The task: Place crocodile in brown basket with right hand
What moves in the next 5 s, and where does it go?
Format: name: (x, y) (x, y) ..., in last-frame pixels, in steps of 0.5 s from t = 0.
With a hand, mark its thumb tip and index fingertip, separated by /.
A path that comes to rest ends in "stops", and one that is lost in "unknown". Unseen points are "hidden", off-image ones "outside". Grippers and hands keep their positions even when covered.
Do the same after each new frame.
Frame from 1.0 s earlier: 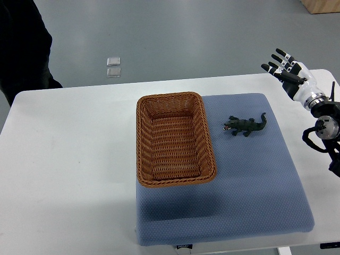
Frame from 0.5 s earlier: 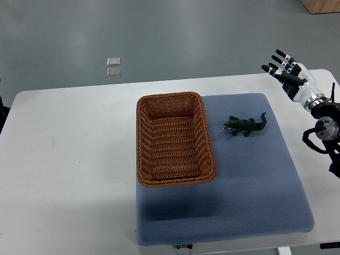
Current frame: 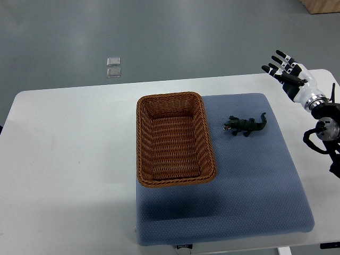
dark green toy crocodile: (245, 125) (245, 125) (245, 125) (245, 125) (245, 125) (245, 125) (245, 125) (245, 124) (243, 124) (242, 121) (239, 105)
white and black robot hand: (262, 67)/(277, 52) (263, 66)/(277, 50) (256, 70)/(268, 51) (248, 74)/(259, 51) (235, 102)/(233, 69) (249, 124)/(230, 92) (251, 136)/(228, 106) (249, 137)/(227, 111) (247, 136)/(228, 114) (246, 132)/(228, 114) (244, 118)/(229, 98)

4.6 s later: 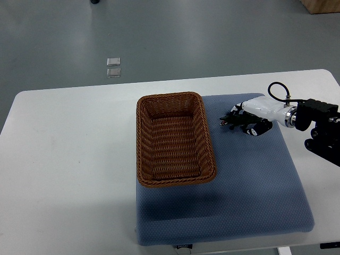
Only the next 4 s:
dark green toy crocodile: (241, 120) (239, 103) (234, 88) (200, 91) (178, 114) (169, 127) (168, 148) stops
white and black robot hand: (246, 132)/(228, 114) (244, 116)/(229, 96) (238, 102)/(227, 81) (206, 106)/(191, 83) (189, 130)/(168, 106) (180, 141)/(158, 118) (186, 136)/(158, 107) (206, 104)/(192, 67) (233, 73)/(239, 38)

